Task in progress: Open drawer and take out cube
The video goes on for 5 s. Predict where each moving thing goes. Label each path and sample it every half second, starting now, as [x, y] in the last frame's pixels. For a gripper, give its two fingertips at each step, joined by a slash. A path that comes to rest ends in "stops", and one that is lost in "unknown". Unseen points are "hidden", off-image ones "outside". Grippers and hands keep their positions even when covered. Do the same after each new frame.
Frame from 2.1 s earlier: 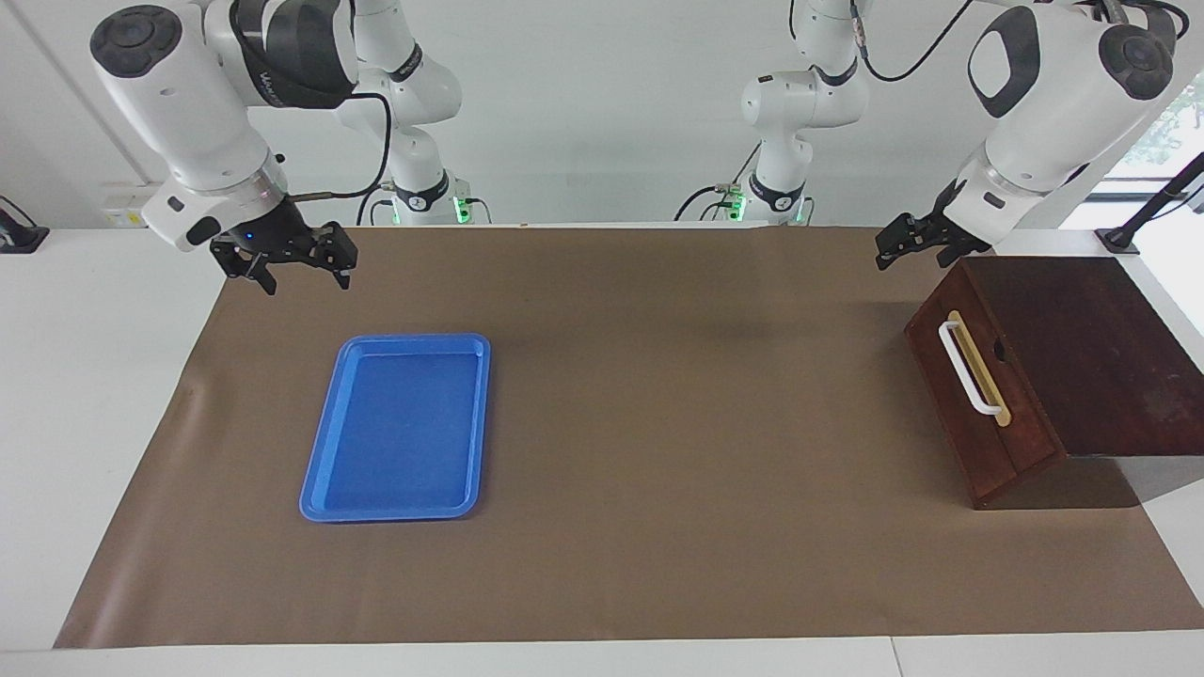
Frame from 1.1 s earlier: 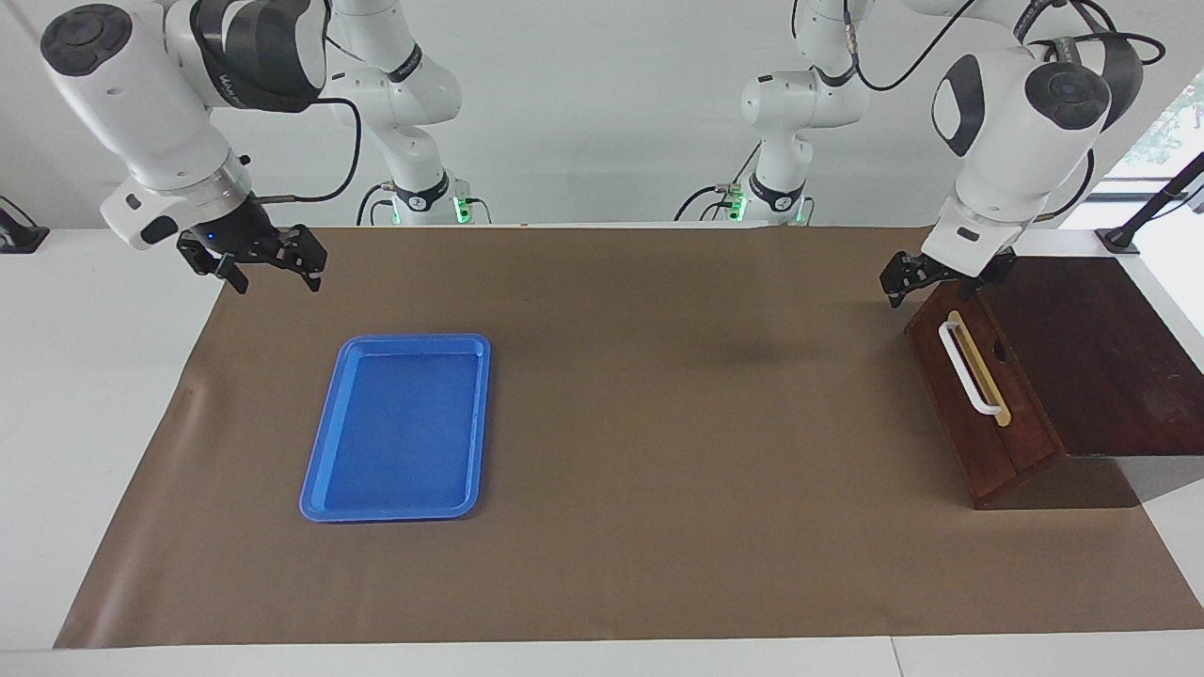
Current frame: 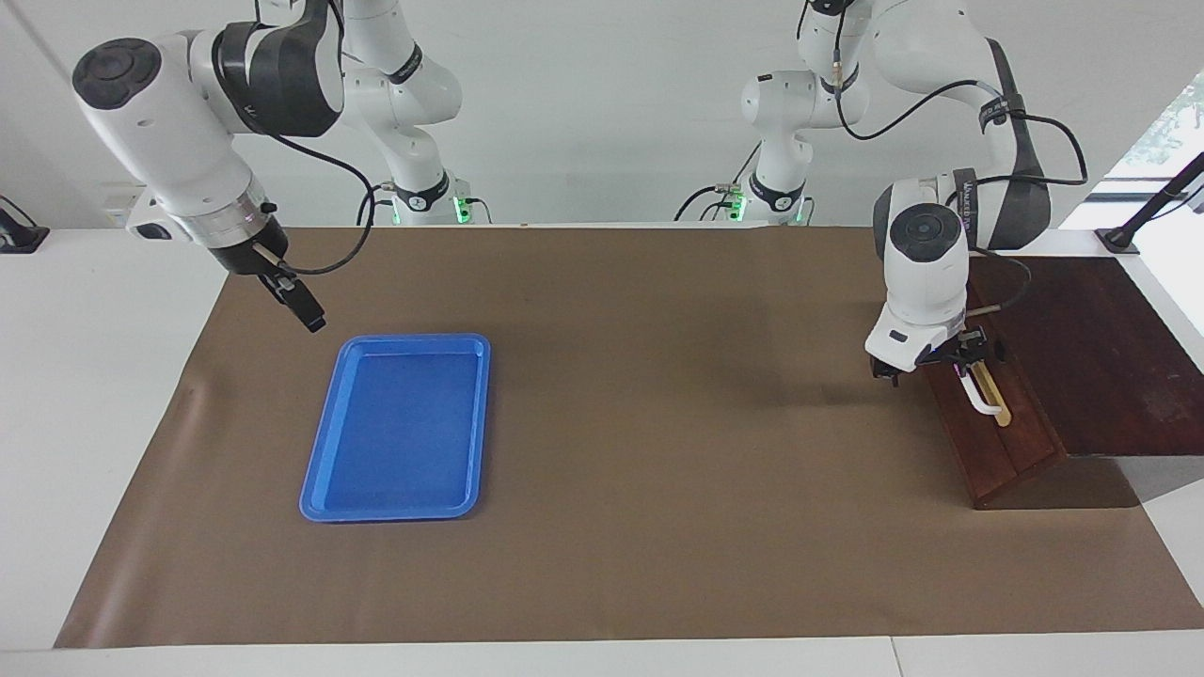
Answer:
wooden drawer with white handle: [1046, 374] [1046, 374] [1046, 374] [1028, 374] [984, 374] [953, 374] stops
yellow cube: hidden hidden hidden hidden [966, 357] [937, 357] stops
robot's left gripper: [900, 382]/[962, 372] [914, 393]/[976, 382] [924, 398]/[986, 387] [908, 409]/[967, 394] [846, 410]/[902, 394] [820, 407]/[875, 392] [819, 404]/[874, 388] [825, 381]/[880, 360] [960, 370]/[975, 325] [971, 375]/[951, 327] [982, 368]/[951, 324]
robot's right gripper: [280, 290]/[316, 325] [352, 297]/[361, 344] [408, 306]/[404, 358] [455, 322]/[451, 376] [500, 353]/[503, 405] [529, 353]/[534, 405] [535, 351]/[542, 402] [541, 355]/[546, 407] [546, 357]/[550, 409] [553, 363]/[554, 414] [560, 364]/[561, 415]

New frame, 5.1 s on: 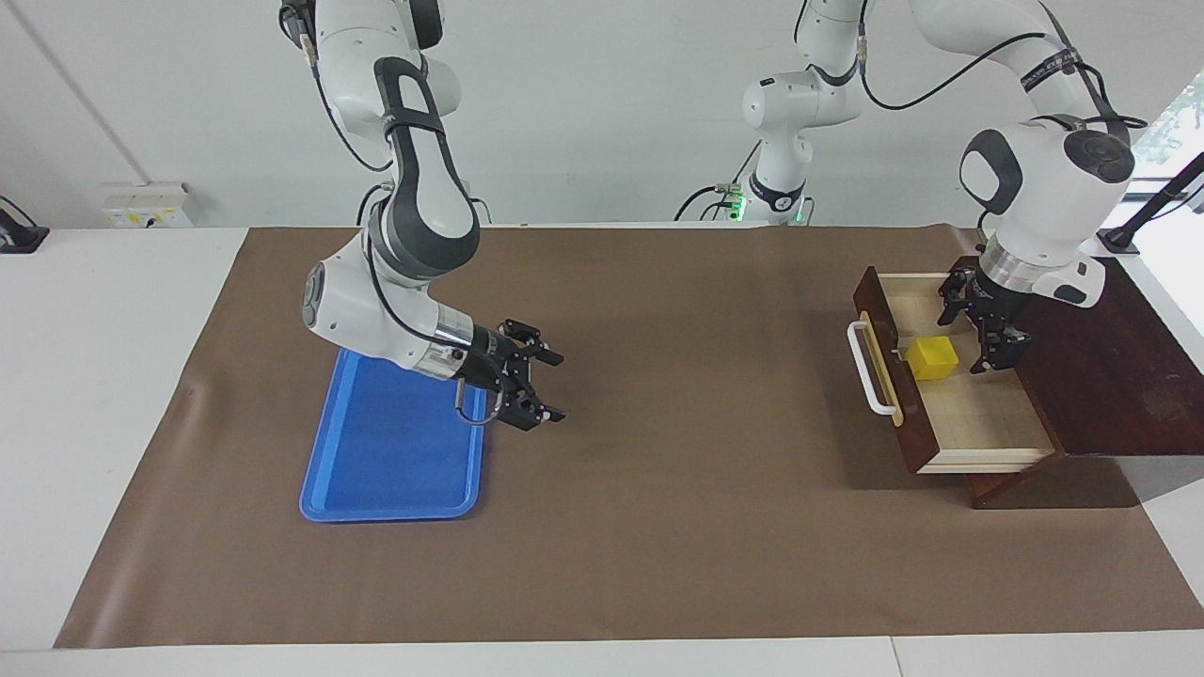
yellow cube: [931, 357] [931, 357] [931, 357] [930, 356] [883, 348] [765, 343] [744, 345] [731, 349] [727, 350] stops
robot's left gripper: [980, 370]/[948, 326] [972, 376]/[938, 333] [954, 376]/[927, 338] [958, 372]/[939, 346] [895, 371]/[877, 342] [778, 359]/[762, 331] [754, 366]/[737, 338] [748, 366]/[731, 339] [744, 366]/[727, 340] stops
robot's right gripper: [560, 364]/[561, 415] [560, 364]/[563, 414] [560, 364]/[563, 414] [560, 365]/[563, 415] [560, 365]/[563, 415] [560, 365]/[562, 415] [569, 361]/[574, 411] [599, 357]/[606, 405] [630, 368]/[645, 413] [643, 361]/[665, 403] [657, 359]/[678, 401]

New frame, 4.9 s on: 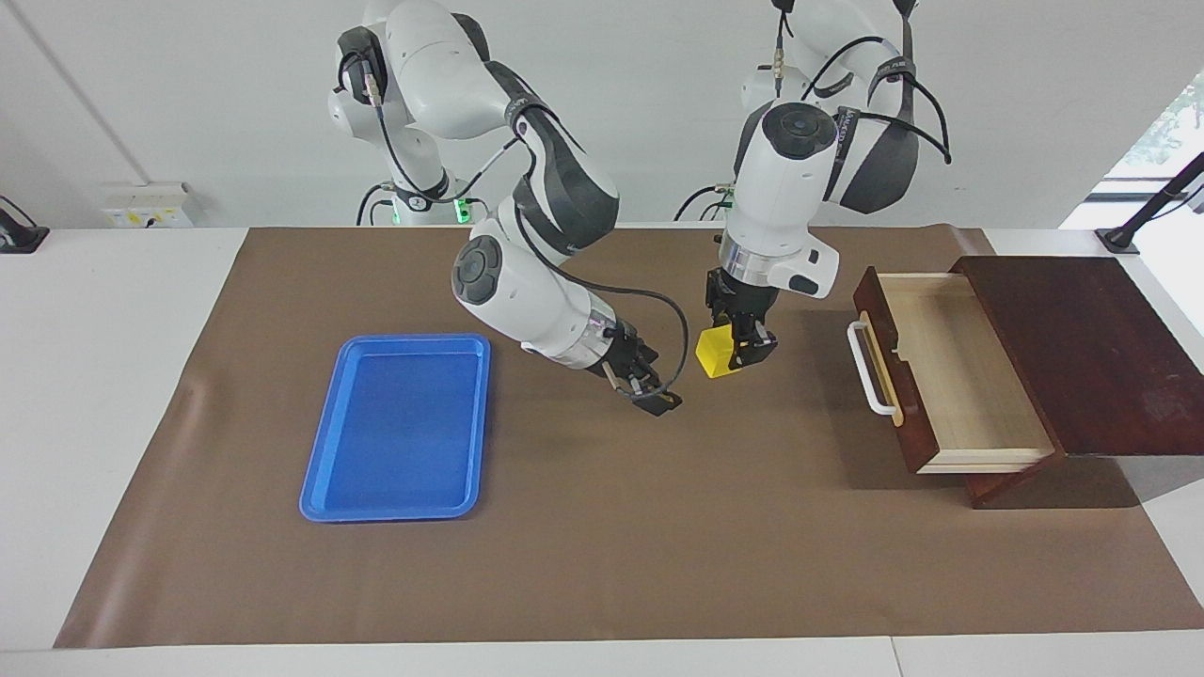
yellow cube: [719, 350] [719, 350] [719, 350] [717, 348] [715, 348] [715, 348] [715, 346] [714, 350] [700, 364] [625, 395] [480, 424]
robot's left gripper: [737, 367]/[720, 340] [736, 368]/[719, 341] [736, 368]/[719, 342] [735, 368]/[718, 342] [733, 368]/[716, 342] [731, 368]/[714, 341] [736, 372]/[712, 335] [741, 374]/[712, 328] [791, 359]/[764, 312] [823, 350]/[802, 301] [827, 349]/[813, 299]
robot's right gripper: [654, 362]/[675, 403] [668, 350]/[690, 392] [681, 340]/[704, 381] [691, 336]/[714, 376] [697, 341]/[716, 375] [699, 347]/[714, 374] [701, 345]/[716, 372] [705, 347]/[720, 373] [703, 349]/[718, 375] [606, 395]/[616, 425] [465, 418]/[462, 452]

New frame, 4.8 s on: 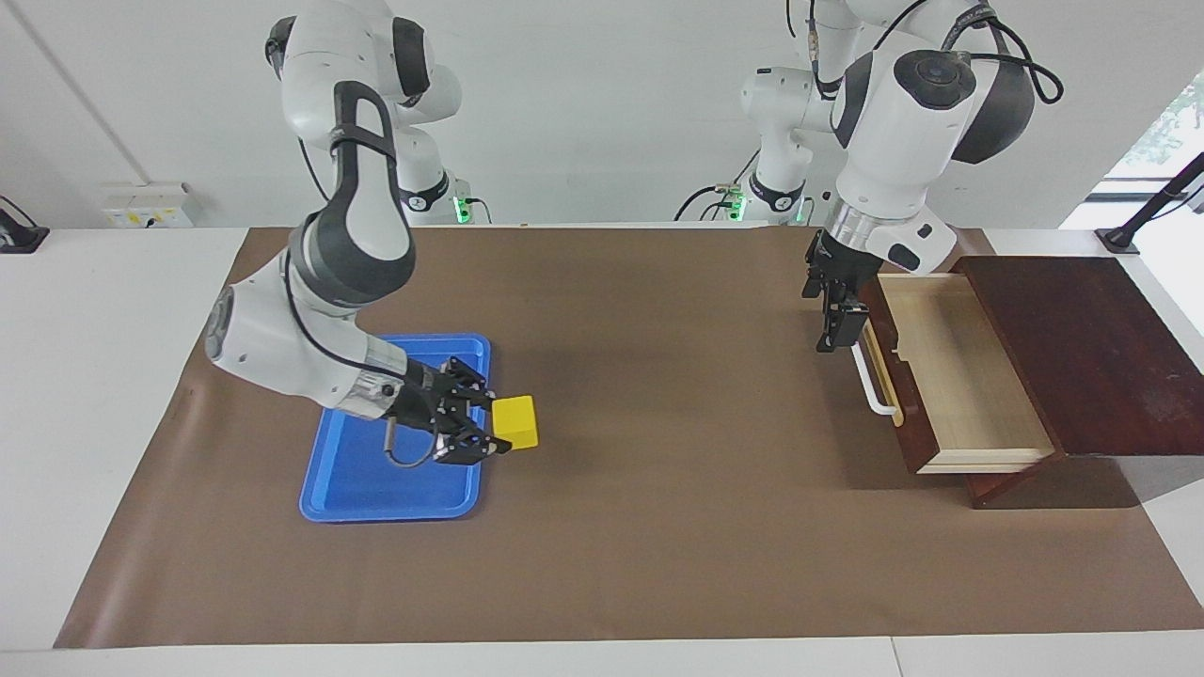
yellow cube: [514, 421] [419, 428] [394, 427] [398, 418] [407, 412] stops
robot's left gripper: [827, 349]/[811, 299] [825, 348]/[814, 298] [834, 331]/[839, 283] [851, 320]/[867, 275] [867, 309]/[899, 272] [883, 295]/[928, 267] [897, 294]/[948, 271] [893, 299]/[946, 280] [880, 325]/[924, 297] [871, 389]/[877, 341] [894, 393]/[888, 343]
robot's right gripper: [506, 414]/[507, 447] [417, 419]/[412, 451] [392, 417]/[385, 447] [397, 410]/[391, 439] [406, 404]/[402, 432] [411, 405]/[408, 432] [410, 400]/[406, 433] [386, 376]/[384, 422] [331, 294]/[353, 330] [281, 273]/[337, 284] [265, 279]/[331, 278]

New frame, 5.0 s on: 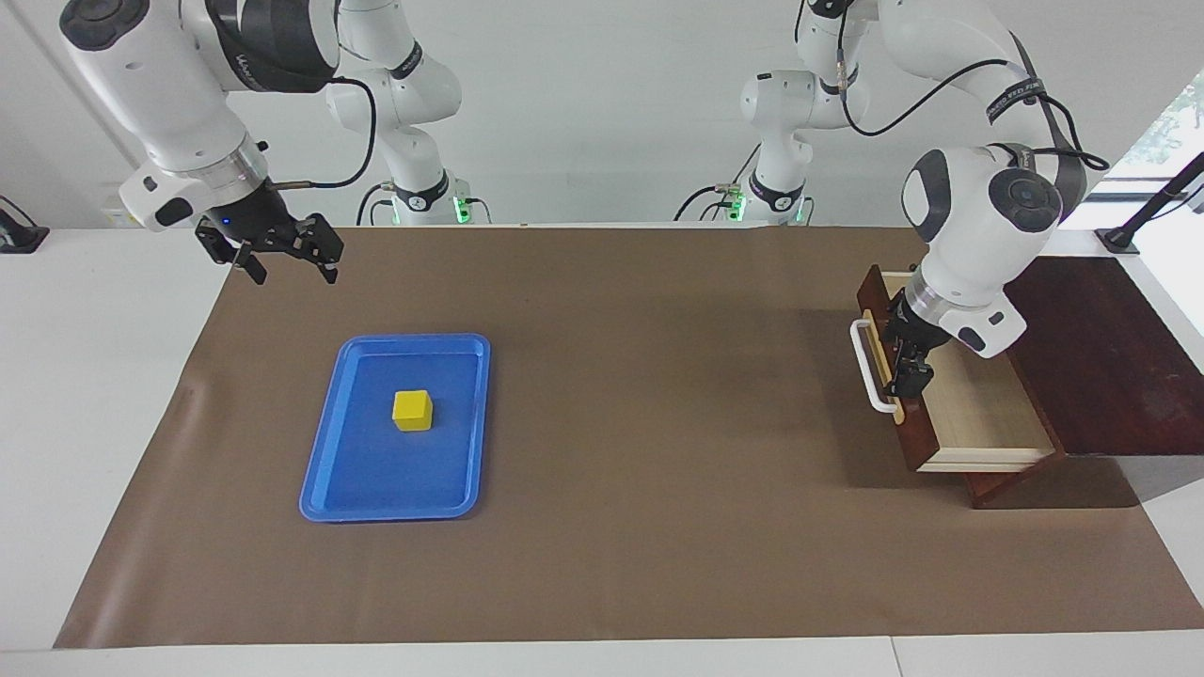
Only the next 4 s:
wooden drawer with white handle: [952, 374] [979, 374] [1015, 374] [1042, 374] stops
robot's left gripper: [893, 393]/[888, 344] [929, 394]/[916, 344] [979, 395]/[958, 346] [1012, 390]/[989, 342] [1004, 384]/[984, 335] [933, 336]/[944, 292] [902, 281]/[949, 256] [886, 269]/[943, 256] [879, 265]/[937, 255]

